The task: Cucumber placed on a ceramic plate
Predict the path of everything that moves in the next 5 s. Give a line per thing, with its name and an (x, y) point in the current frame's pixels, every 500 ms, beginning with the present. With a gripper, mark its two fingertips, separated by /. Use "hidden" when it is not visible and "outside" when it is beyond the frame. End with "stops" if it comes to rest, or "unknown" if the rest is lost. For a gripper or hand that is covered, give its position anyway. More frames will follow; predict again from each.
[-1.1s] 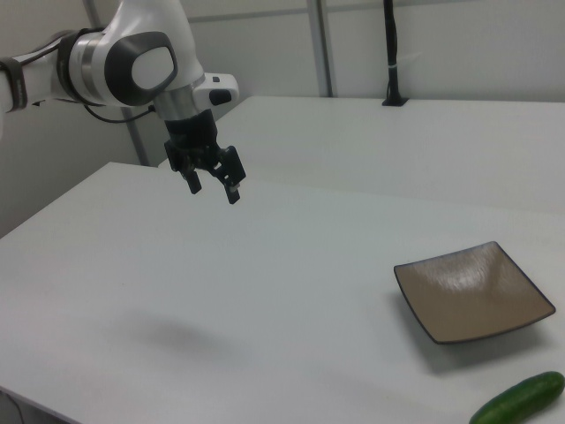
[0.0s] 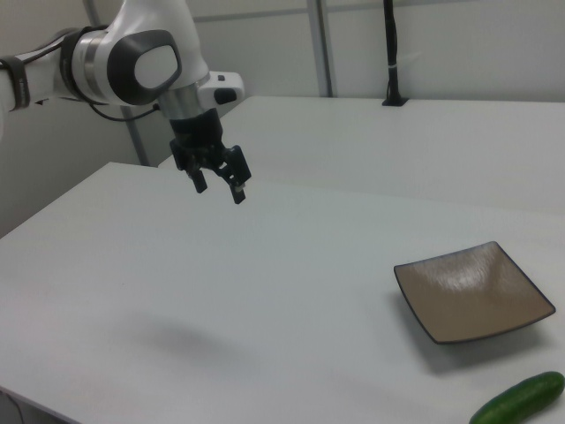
green cucumber: (517, 401) (517, 401) (517, 401) (517, 401) (517, 401) (518, 401) (518, 398) (509, 361) (500, 323) (490, 290) (471, 306)
gripper: (240, 202)/(205, 192) (332, 216)/(299, 195) (426, 265)/(392, 237) (492, 349)/(456, 315) (532, 406)/(492, 366) outside/(496, 390) (532, 422)/(512, 408) (542, 412)/(522, 397) (543, 342)/(524, 325) (496, 300)/(481, 286) (479, 303)/(460, 284)

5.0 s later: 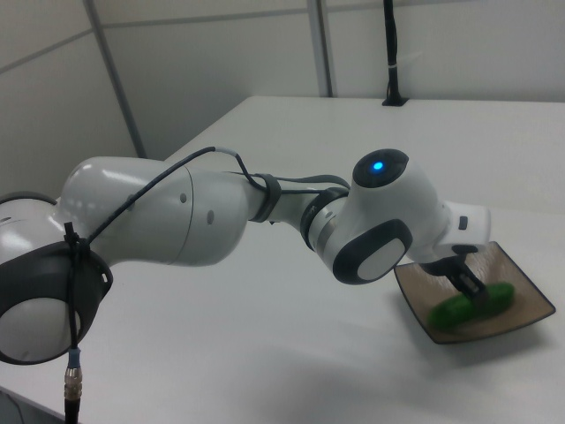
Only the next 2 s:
green cucumber: (471, 307) (466, 303) (460, 299) stops
gripper: (480, 302)/(460, 284) (483, 306)/(454, 278) (478, 294)/(445, 263) (404, 266)/(372, 237) (308, 222)/(274, 203)

